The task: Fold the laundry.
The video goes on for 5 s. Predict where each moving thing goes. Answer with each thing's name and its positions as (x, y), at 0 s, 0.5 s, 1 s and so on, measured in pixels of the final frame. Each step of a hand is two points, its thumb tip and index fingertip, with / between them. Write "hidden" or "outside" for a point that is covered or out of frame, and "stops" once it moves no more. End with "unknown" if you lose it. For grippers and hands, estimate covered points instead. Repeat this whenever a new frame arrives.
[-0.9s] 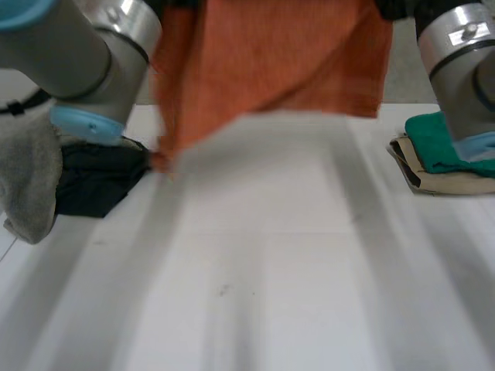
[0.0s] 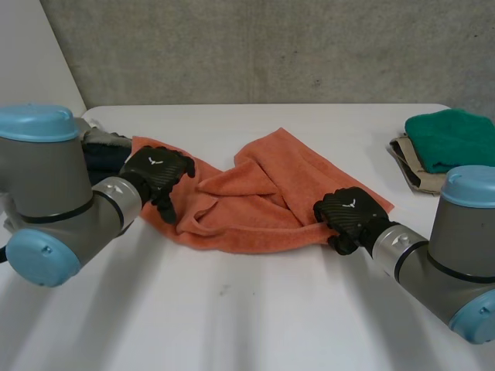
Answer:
orange towel: (259, 197) (272, 170) (285, 142) (290, 157) (268, 98) (278, 157) (285, 178) (285, 179) (282, 175) (286, 198) (293, 154)
left gloved robot hand: (170, 220)/(191, 173) (170, 154)/(184, 115) (169, 88)/(176, 58) (181, 82)/(188, 61) (151, 71)/(157, 51) (157, 170)/(164, 152) (158, 188)/(166, 171) (156, 181)/(163, 163) (153, 180)/(160, 163) (144, 209)/(155, 191) (133, 249)/(151, 230)
right gloved robot hand: (331, 241)/(319, 220) (364, 185)/(352, 159) (397, 129)/(386, 99) (390, 117)/(378, 91) (377, 90)/(365, 64) (360, 209)/(348, 173) (379, 239)/(365, 207) (398, 234)/(383, 207) (399, 210)/(389, 190) (423, 217)/(410, 203) (460, 260)/(437, 244)

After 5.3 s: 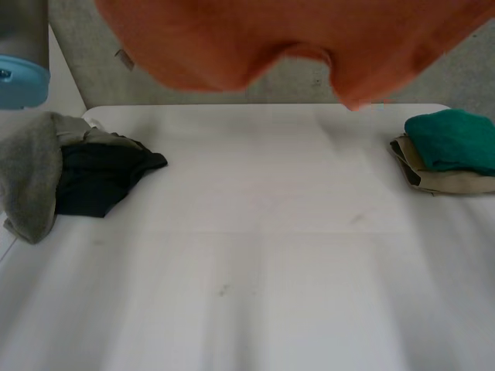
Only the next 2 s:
orange towel: (286, 27) (274, 154) (283, 195) (282, 197) (280, 201)
left gloved robot hand: outside (140, 180)/(150, 147) (146, 230)/(171, 183) (132, 216)/(162, 188) (118, 224)/(139, 202)
right gloved robot hand: outside (427, 187)/(417, 173) (423, 248)/(414, 236) (432, 251)/(423, 239) (449, 254)/(437, 243)

